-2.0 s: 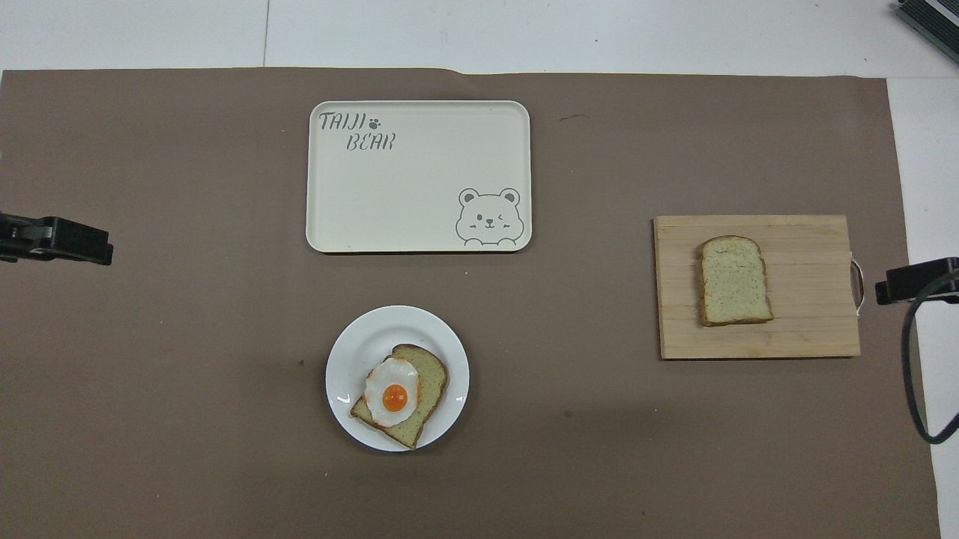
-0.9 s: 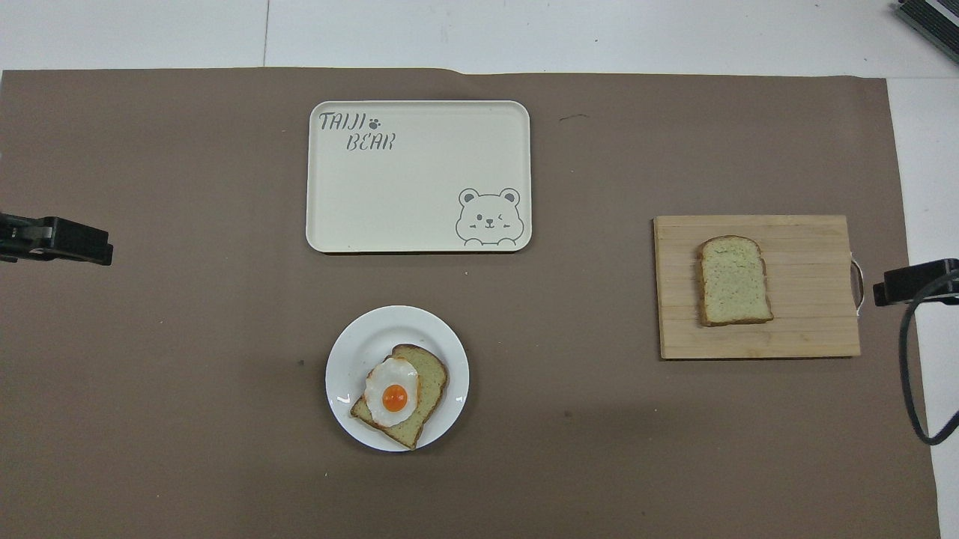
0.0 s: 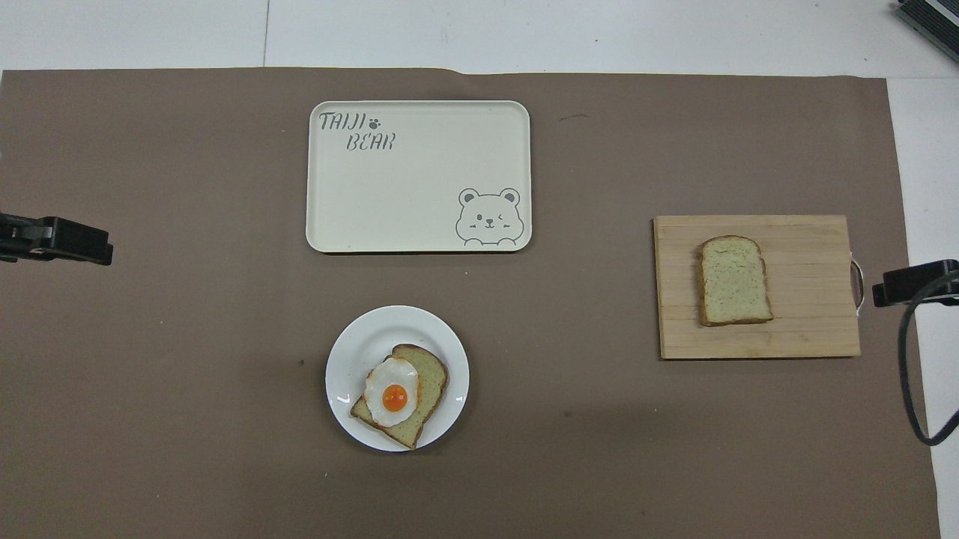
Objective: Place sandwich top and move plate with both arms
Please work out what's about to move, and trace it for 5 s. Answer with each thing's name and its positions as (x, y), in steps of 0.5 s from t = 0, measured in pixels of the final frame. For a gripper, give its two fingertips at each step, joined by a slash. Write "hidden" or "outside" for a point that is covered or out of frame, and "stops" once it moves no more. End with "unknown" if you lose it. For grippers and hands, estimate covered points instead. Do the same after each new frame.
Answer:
robot's right gripper: outside/(882, 295) outside/(882, 296) outside/(882, 296) outside/(879, 295) (927, 278)/(845, 278) (882, 263)/(810, 264) (837, 248)/(774, 248) (803, 263)/(748, 263) (791, 273)/(740, 273) (787, 278)/(738, 277) (760, 277)/(742, 277)

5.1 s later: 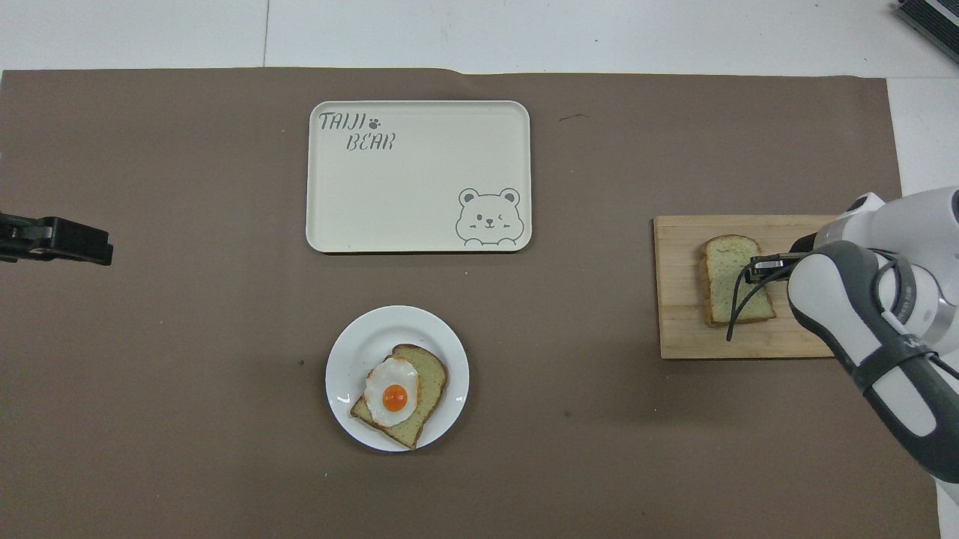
plain bread slice: (737, 279) (734, 279) (734, 277) (739, 273) (755, 276) (742, 264) (689, 250) (628, 241) (563, 259) (487, 293) (426, 343)
robot's right gripper: (756, 276)/(748, 276) (755, 276)/(751, 276) (755, 276)/(752, 276) (764, 270)/(760, 270) (786, 274)/(782, 274) (782, 263)/(778, 263) (713, 247)/(709, 246) (663, 238)/(659, 237) (596, 252)/(593, 251) (516, 289)/(512, 288) (456, 345)/(452, 344)

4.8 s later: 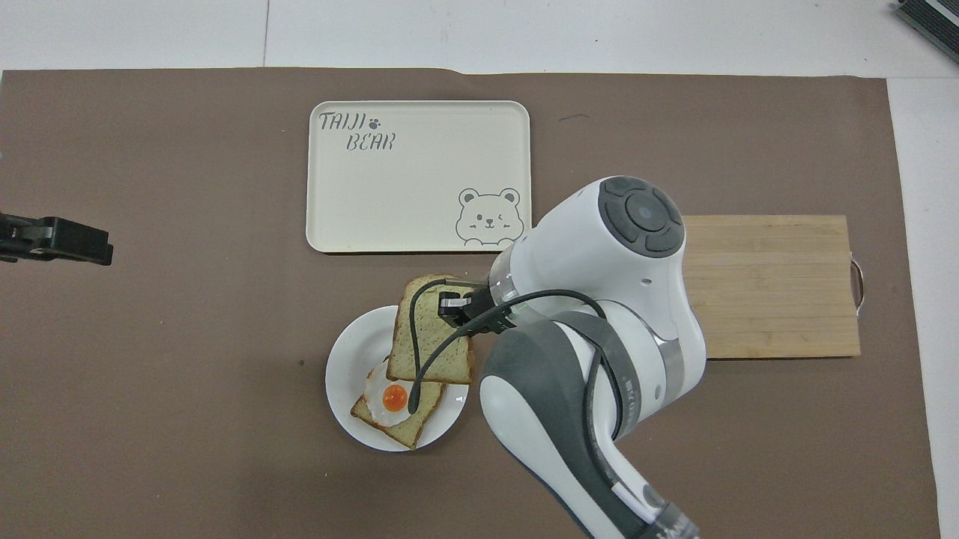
plain bread slice: (432, 331) (414, 370) (393, 391) (384, 399) (385, 411) (388, 409) (384, 402) stops
robot's left gripper: (94, 255)/(6, 254) (94, 255)/(6, 254) (94, 255)/(6, 254) (94, 255)/(6, 254) (94, 255)/(6, 254) (94, 255)/(6, 254) (94, 255)/(6, 254) (94, 255)/(6, 254) (95, 255)/(6, 254) (96, 272)/(8, 270) (128, 276)/(45, 272)
robot's right gripper: (465, 330)/(461, 329) (446, 370)/(442, 370) (418, 390)/(413, 390) (411, 399)/(407, 399) (410, 409)/(406, 410) (415, 405)/(411, 405) (419, 398)/(400, 398) (439, 389)/(382, 389) (489, 344)/(431, 342) (572, 302)/(511, 298) (646, 275)/(582, 266)

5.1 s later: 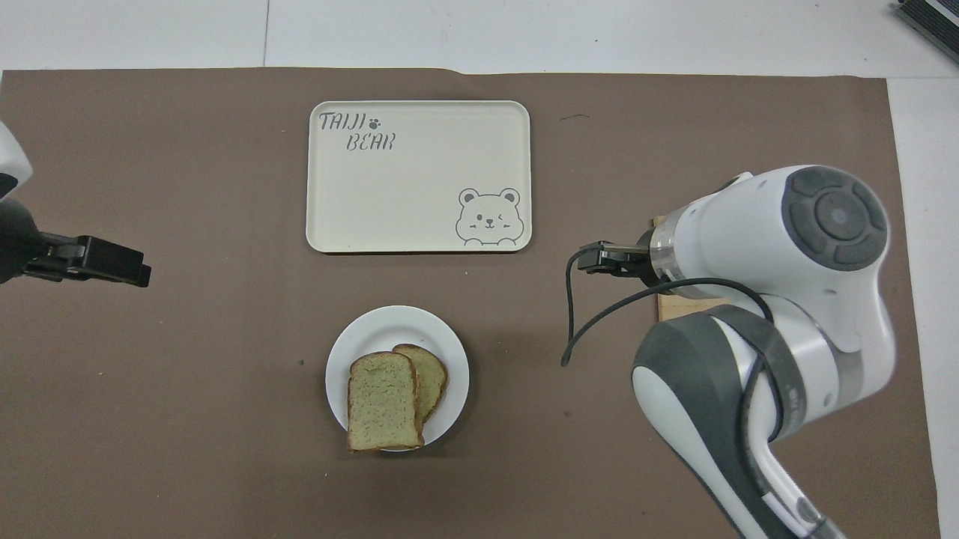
robot's left gripper: (133, 277)/(51, 273) (178, 293)/(111, 288) (189, 309)/(147, 305) (227, 327)/(203, 323) (272, 339)/(255, 337) (312, 350)/(298, 348) (328, 362)/(317, 364) (333, 370)/(322, 371) (343, 375)/(336, 375) stops
robot's right gripper: (655, 274)/(590, 266) (769, 263)/(698, 248) (859, 272)/(781, 257) (934, 277)/(847, 260) outside/(877, 266) outside/(883, 273) outside/(884, 275) outside/(875, 275) stops

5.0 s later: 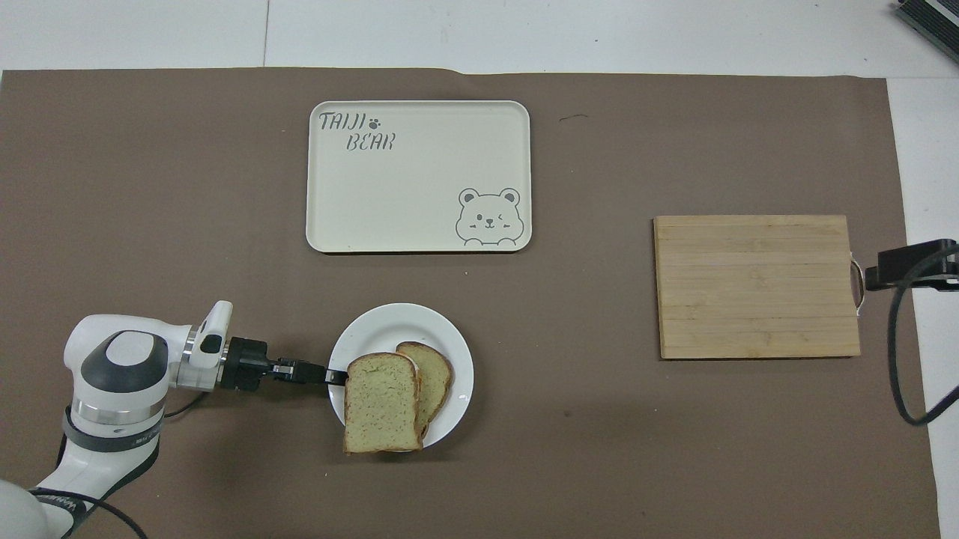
plain bread slice: (382, 403) (376, 398) (373, 388) (364, 366) (349, 330) (345, 283) (350, 240) (364, 209) (376, 195) (391, 192) (392, 191)
white round plate: (402, 377) (401, 375) (398, 364) (390, 342) (376, 306) (370, 259) (374, 218) (386, 189) (397, 175) (412, 174) (413, 173)
bread slice with fried egg: (406, 392) (406, 390) (403, 381) (395, 359) (382, 324) (376, 279) (380, 237) (392, 207) (403, 193) (417, 192) (418, 189)
robot's left gripper: (343, 377)/(343, 377) (343, 377)/(343, 377) (341, 366)/(340, 366) (329, 345)/(328, 345) (311, 312)/(310, 312) (301, 260)/(300, 261) (303, 217)/(302, 218) (323, 193)/(323, 194) (337, 181)/(336, 182) (354, 180)/(354, 181) (356, 177)/(356, 178)

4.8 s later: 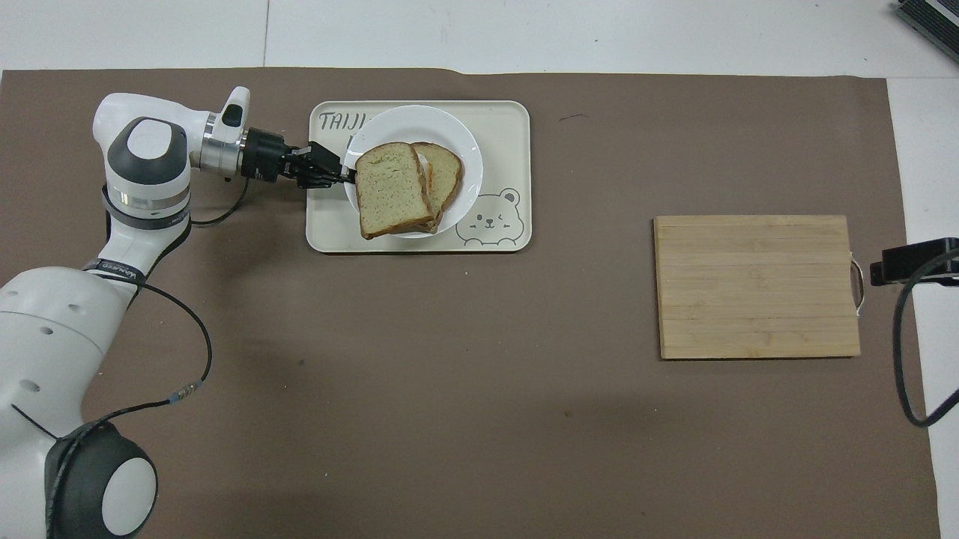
robot's left gripper: (356, 177)/(356, 178) (356, 179)/(356, 179) (356, 179)/(355, 179) (351, 175)/(350, 176) (349, 174)/(349, 175) (349, 177)/(348, 178) (350, 174)/(346, 180) (334, 161)/(316, 178) (306, 156)/(279, 171) (265, 133)/(218, 140) (218, 133)/(158, 134)

